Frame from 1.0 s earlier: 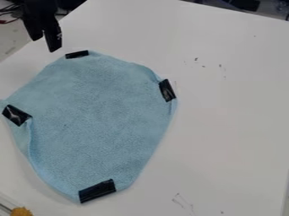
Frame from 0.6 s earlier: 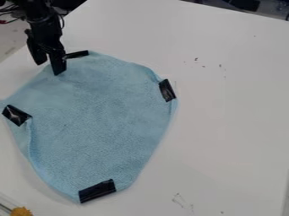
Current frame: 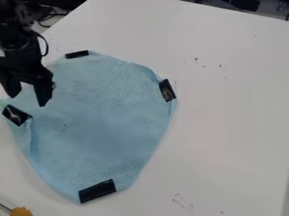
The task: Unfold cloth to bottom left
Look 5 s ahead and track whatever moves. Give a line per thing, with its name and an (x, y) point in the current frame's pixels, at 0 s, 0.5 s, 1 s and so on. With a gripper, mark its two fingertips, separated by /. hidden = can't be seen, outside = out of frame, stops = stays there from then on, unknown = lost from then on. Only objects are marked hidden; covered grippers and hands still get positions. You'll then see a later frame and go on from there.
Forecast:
light blue cloth with black tape: (92, 121) (92, 121) (92, 121) (92, 121) (92, 121) (92, 121) (92, 121) (92, 121) (92, 121) (91, 120) (86, 121)
black robot gripper: (14, 97)/(43, 106) (9, 123)/(39, 129) (16, 126)/(35, 130) (22, 129)/(30, 131) (12, 137)/(15, 138) (0, 141)/(5, 143) (1, 131)/(21, 134) (4, 124)/(34, 127) (13, 128)/(31, 129) (14, 128)/(21, 129) (1, 133)/(7, 134)

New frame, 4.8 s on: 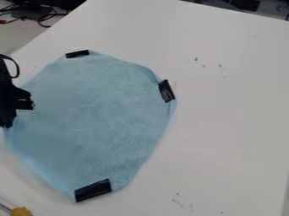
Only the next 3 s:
light blue cloth with black tape: (87, 120) (84, 123) (82, 124) (70, 128) (57, 133) (53, 133) (51, 133)
black robot gripper: (1, 127)/(7, 128) (0, 141)/(7, 142) (1, 150)/(8, 151) outside outside outside outside

